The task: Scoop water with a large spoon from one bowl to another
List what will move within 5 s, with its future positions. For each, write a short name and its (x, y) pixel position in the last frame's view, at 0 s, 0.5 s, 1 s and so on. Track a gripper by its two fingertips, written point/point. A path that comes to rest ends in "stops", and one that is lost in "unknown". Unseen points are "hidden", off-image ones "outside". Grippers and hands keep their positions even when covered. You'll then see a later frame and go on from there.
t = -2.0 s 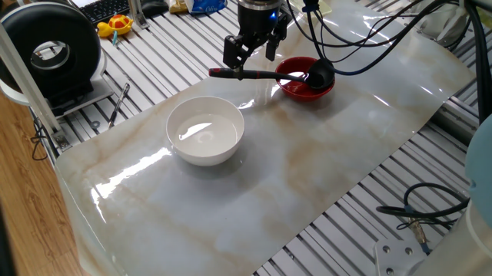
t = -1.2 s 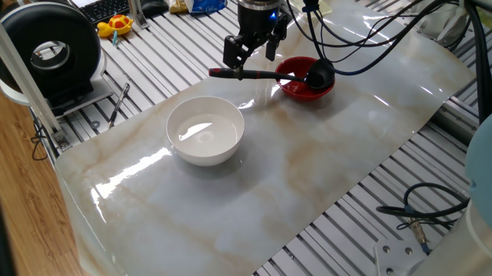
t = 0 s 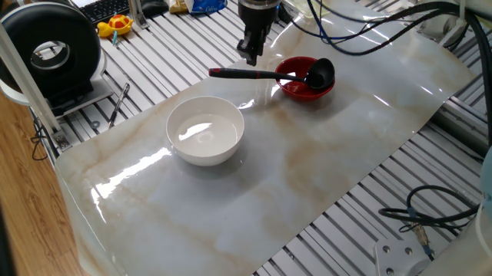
gripper: (250, 64)/(257, 53) (242, 63)/(246, 53) (243, 65)/(246, 53) (236, 65)/(238, 53) (231, 60)/(232, 47) (226, 54)/(226, 41) (226, 54)/(226, 41) (227, 58)/(227, 41) (229, 62)/(229, 45) (238, 66)/(237, 49) (238, 69)/(237, 52)

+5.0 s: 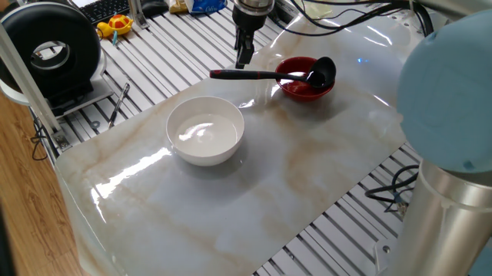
gripper: (237, 68)/(237, 51) (242, 73)/(242, 56) (244, 76)/(243, 59) (246, 79)/(246, 62) (245, 81)/(245, 63) (242, 82)/(242, 65) (239, 84)/(239, 67) (237, 84)/(237, 68) (237, 83)/(237, 69) (236, 81)/(236, 71) (235, 77)/(235, 76)

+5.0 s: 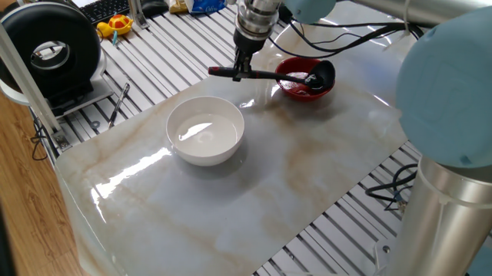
black ladle with red accents: (279, 75) (274, 75) (268, 71) (265, 66) (264, 62) (262, 58) (258, 56) (250, 56) (247, 55) (245, 56) (235, 63)
gripper: (235, 76)/(235, 76) (228, 73)/(228, 72) (223, 67)/(223, 66) (222, 61)/(222, 61) (220, 57)/(220, 56) (218, 54)/(218, 53) (211, 51)/(211, 51) (201, 50)/(201, 49) (198, 49)/(198, 49) (193, 51)/(193, 50) (182, 57)/(182, 57)

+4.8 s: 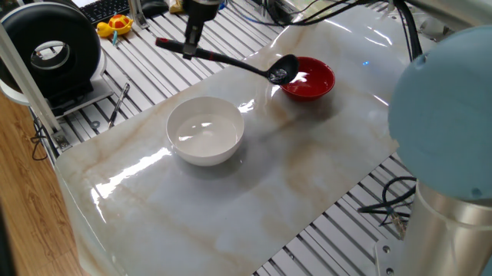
black ladle with red accents: (236, 62) (233, 65) (229, 69) (222, 76) (216, 83) (210, 90) (208, 94) (208, 95) (199, 98) (190, 103) (185, 105)
gripper: (186, 54)/(187, 54) (182, 59)/(182, 59) (176, 64)/(176, 64) (166, 73)/(166, 72) (167, 77)/(167, 77) (153, 88)/(153, 87) (157, 93)/(157, 92) (159, 94)/(159, 94) (148, 96)/(148, 95) (139, 98)/(140, 98) (133, 98)/(133, 97)

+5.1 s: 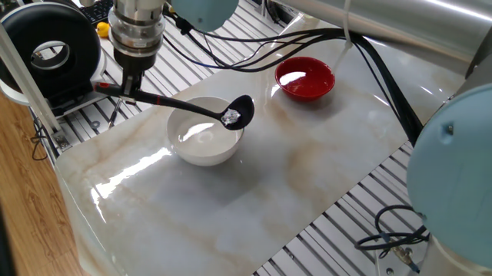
black ladle with red accents: (184, 105) (180, 109) (181, 116) (176, 118) (174, 121) (176, 121) (175, 123) (170, 127) (167, 128) (167, 126) (168, 123)
gripper: (133, 97)/(133, 97) (128, 101)/(128, 100) (129, 108)/(129, 108) (125, 111)/(125, 111) (123, 115)/(123, 114) (126, 116)/(126, 116) (124, 118)/(124, 118) (120, 121)/(120, 121) (114, 123)/(114, 123) (116, 120)/(116, 120) (117, 117)/(117, 116)

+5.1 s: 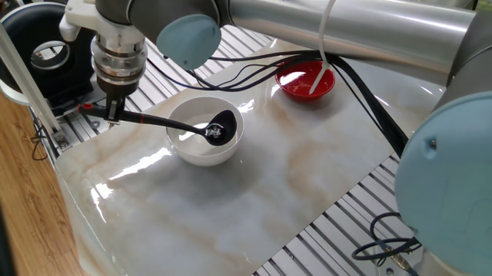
gripper: (117, 116)/(117, 116) (117, 120)/(119, 112) (118, 124)/(122, 107) (122, 122)/(127, 106) (132, 120)/(136, 103) (142, 118)/(146, 101) (160, 112)/(162, 102) (178, 103)/(178, 102) (181, 104)/(181, 104) (193, 105)/(193, 105) (207, 99)/(207, 99)

